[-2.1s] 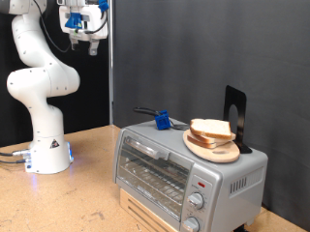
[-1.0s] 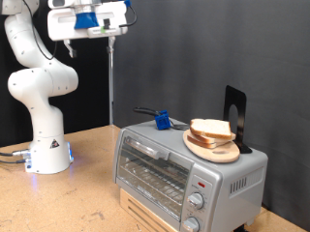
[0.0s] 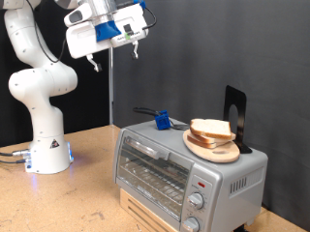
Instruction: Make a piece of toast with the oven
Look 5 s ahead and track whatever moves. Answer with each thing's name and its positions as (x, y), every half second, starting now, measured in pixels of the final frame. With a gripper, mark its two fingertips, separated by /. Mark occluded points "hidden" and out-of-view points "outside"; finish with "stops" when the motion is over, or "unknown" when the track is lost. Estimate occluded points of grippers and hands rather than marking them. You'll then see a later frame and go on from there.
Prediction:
glass toaster oven door: (152, 176) (152, 176) (152, 176) (152, 176) (152, 176) (152, 176) (149, 177) (139, 186) (127, 201) (119, 218) (119, 218)
gripper: (102, 70)/(132, 60) (107, 76)/(131, 61) (110, 95)/(136, 81) (107, 105)/(135, 92) (104, 118)/(131, 106) (104, 142)/(132, 131) (106, 150)/(133, 139) (74, 162)/(106, 156) (55, 188)/(89, 185) (43, 212)/(78, 210) (45, 222)/(79, 218)

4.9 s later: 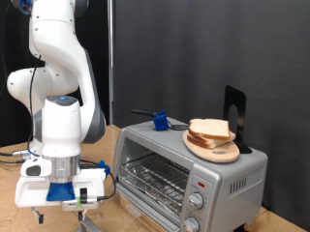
gripper: (44, 222)/(79, 219) (48, 214)/(82, 208) (68, 187)/(99, 171) (63, 156)/(93, 138) (80, 138)/(104, 115) (94, 111)/(108, 93) (107, 96)/(116, 80) (121, 77)/(125, 68) (135, 71)/(138, 65) (142, 74)/(146, 67) (143, 72)/(145, 65)

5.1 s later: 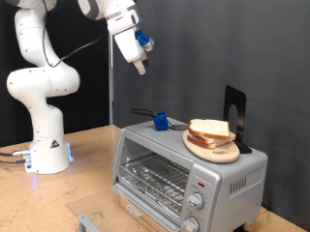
gripper: (143, 73)/(146, 67) (147, 90)/(150, 85) (149, 103)/(152, 97) (153, 116)/(155, 110) (160, 119)/(159, 112) (162, 114)/(161, 107) (161, 117)/(160, 110) (163, 117)/(162, 109) (163, 119)/(162, 111) (162, 125)/(161, 117) (164, 126)/(163, 118)

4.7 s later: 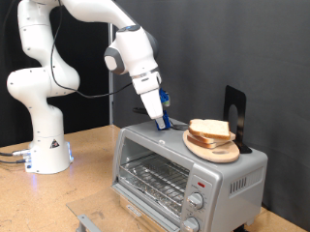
spatula with black handle and blue grip block: (164, 120) (164, 120) (164, 120) (164, 120) (164, 120) (164, 120) (165, 119) (165, 119) (166, 117) (164, 102) (156, 102)
gripper: (163, 127)/(162, 118) (165, 126)/(164, 118) (164, 124)/(164, 115) (162, 122)/(162, 113) (161, 123)/(161, 114) (162, 124)/(161, 114) (163, 124)/(162, 116) (163, 123)/(163, 117) (164, 121)/(163, 115) (160, 106)/(159, 100) (156, 106)/(158, 99)

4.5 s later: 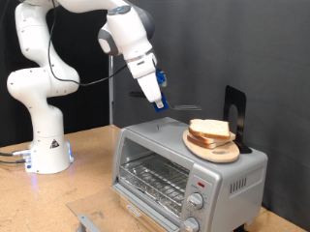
spatula with black handle and blue grip block: (164, 102) (156, 102) (148, 103) (141, 104) (133, 107) (127, 109) (134, 112) (145, 117) (147, 117) (147, 117) (150, 122)
gripper: (160, 106)/(159, 100) (156, 106)/(158, 99) (138, 105)/(142, 98) (128, 110)/(133, 102) (116, 117)/(121, 109) (116, 113)/(121, 105) (121, 115)/(128, 106) (135, 122)/(140, 113) (136, 121)/(141, 112) (134, 121)/(141, 111) (138, 128)/(145, 119)

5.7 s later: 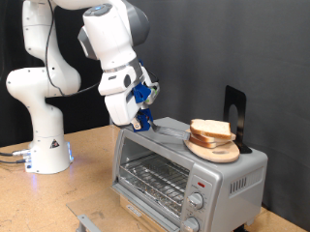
spatula with black handle and blue grip block: (152, 122) (152, 120) (154, 117) (158, 118) (164, 117) (172, 120) (180, 122) (176, 117) (171, 112) (167, 107) (143, 105)
slice of white bread: (210, 129) (210, 128) (211, 128) (211, 128) (212, 128) (214, 128) (215, 128) (208, 122) (202, 116) (196, 110) (173, 106)
gripper: (139, 126)/(145, 117) (141, 124)/(146, 115) (141, 121)/(147, 111) (146, 122)/(151, 113) (152, 121)/(158, 112) (161, 124)/(166, 115) (169, 126)/(173, 117) (172, 126)/(175, 116) (161, 118)/(164, 108) (155, 114)/(157, 104) (133, 108)/(136, 98)

